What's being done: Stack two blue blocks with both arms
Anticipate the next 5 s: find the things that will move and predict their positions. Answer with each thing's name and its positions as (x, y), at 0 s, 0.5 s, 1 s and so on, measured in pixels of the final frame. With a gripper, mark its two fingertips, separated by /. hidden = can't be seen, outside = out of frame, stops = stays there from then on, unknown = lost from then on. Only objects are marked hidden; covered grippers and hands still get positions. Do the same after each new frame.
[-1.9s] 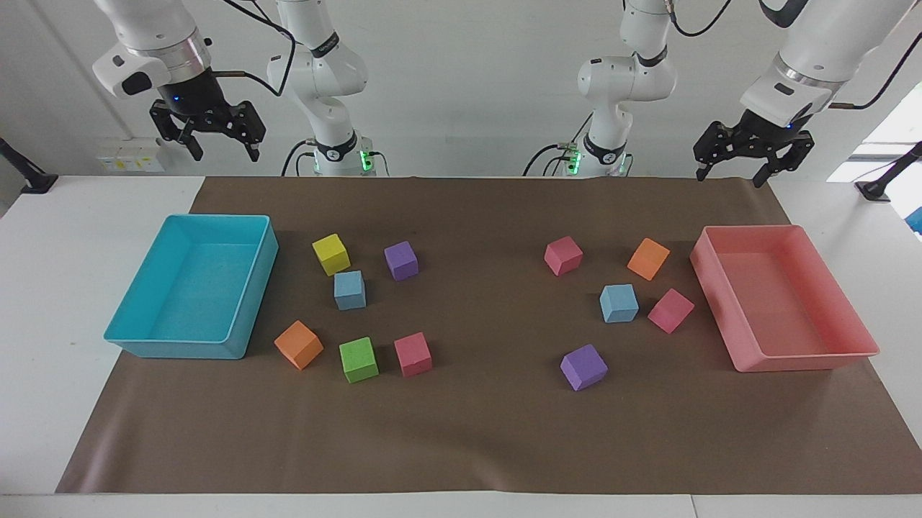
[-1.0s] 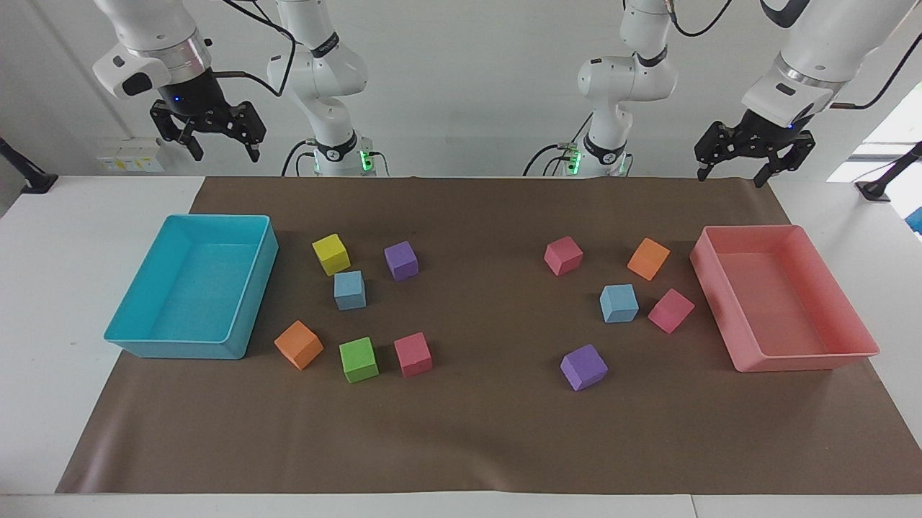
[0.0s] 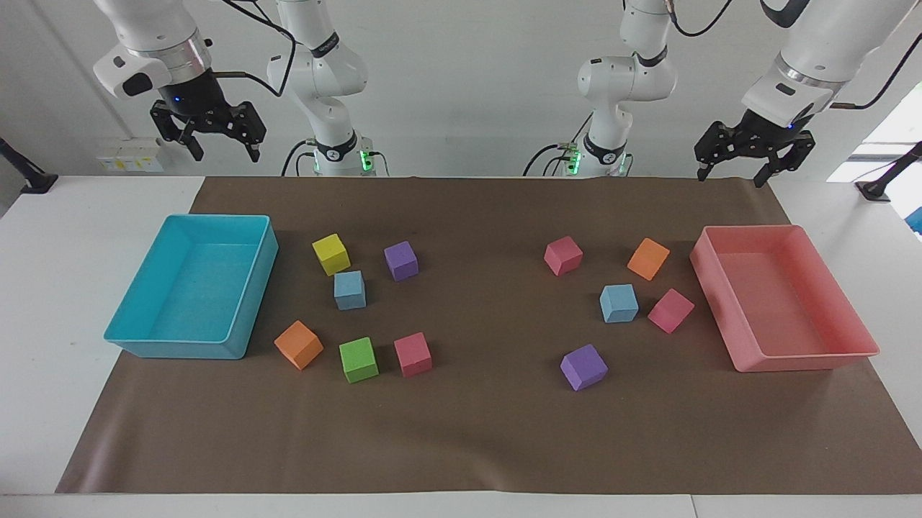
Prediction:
robot's right gripper: (201, 157)/(253, 158) (202, 155)/(254, 156) (220, 179)/(270, 178) (260, 218)/(307, 214) (297, 265)/(341, 259) (316, 285)/(357, 278) (325, 292)/(364, 286) (327, 291)/(366, 284) (328, 289)/(366, 282) (336, 292)/(364, 286) (342, 292)/(365, 287)

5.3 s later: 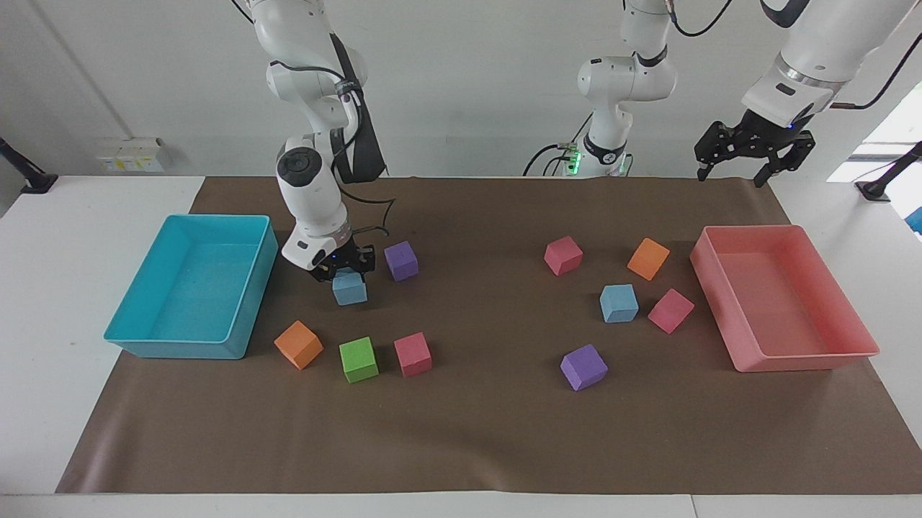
blue block: (349, 286) (326, 258) (358, 262) (416, 271) (467, 283) (491, 290) stops
robot's right gripper: (339, 285)/(361, 280) (317, 257)/(340, 253) (343, 259)/(367, 256) (408, 268)/(432, 267) (464, 281)/(486, 280) (482, 291)/(504, 290) (478, 290)/(499, 289) (479, 289)/(500, 287) (473, 289)/(503, 287) (469, 281)/(508, 278) (438, 262)/(481, 257)

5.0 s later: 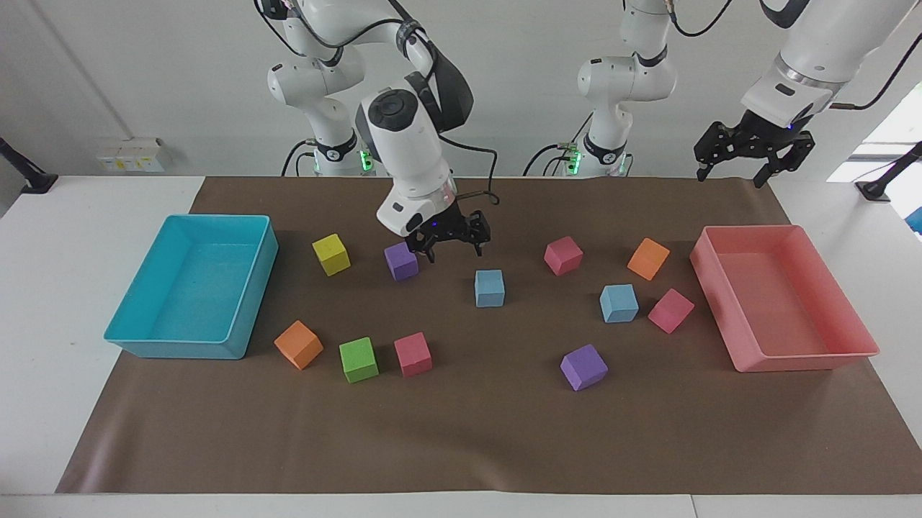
robot's left gripper: (705, 177)/(758, 182) (705, 177)/(758, 182) (705, 177)/(758, 182) (705, 177)/(758, 182) (704, 181)/(758, 187) (687, 222)/(737, 228) (656, 255)/(702, 261) (618, 277)/(660, 282) (606, 301)/(646, 304) stops
robot's right gripper: (434, 261)/(478, 255) (403, 277)/(441, 260) (412, 283)/(423, 276) (430, 285)/(430, 285) (458, 285)/(458, 285) (457, 293)/(457, 293) stops

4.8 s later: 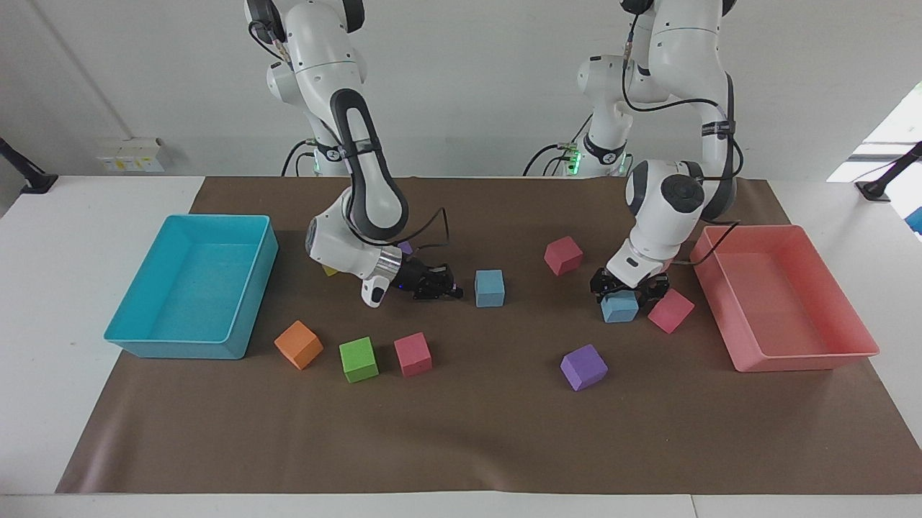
blue block: (618, 302) (618, 302) (619, 302) (620, 302) (616, 292) (589, 270) (536, 262) (498, 267) (491, 273) stops
robot's left gripper: (602, 302)/(641, 306) (602, 303)/(640, 306) (607, 306)/(635, 308) (608, 306)/(632, 308) (610, 298)/(634, 300) (577, 269)/(603, 271) (520, 261)/(546, 261) (482, 268)/(507, 268) (477, 276)/(501, 276) stops

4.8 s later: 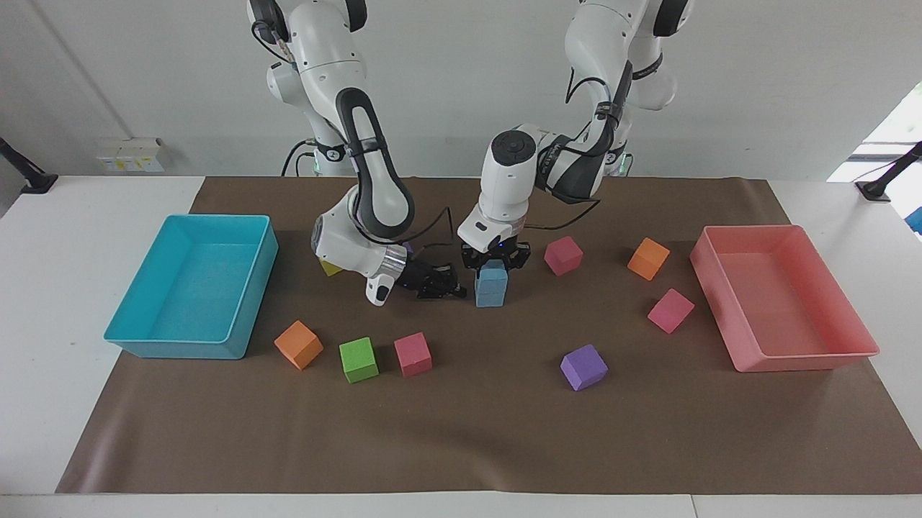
robot's left gripper: (479, 278)/(502, 278) (479, 277)/(504, 277) (472, 274)/(511, 274) (476, 255)/(517, 256) (527, 242)/(570, 245) (604, 235)/(649, 236) (672, 205)/(722, 207) (704, 178)/(757, 181) (704, 168)/(757, 172) stops
robot's right gripper: (464, 295)/(464, 295) (464, 295)/(464, 295) (464, 295)/(464, 295) (462, 297)/(462, 297) (449, 304)/(455, 299) (402, 308)/(431, 291) (358, 300)/(397, 290) (281, 270)/(325, 265) (217, 223)/(265, 221) (182, 176)/(234, 178) (182, 162)/(235, 164)

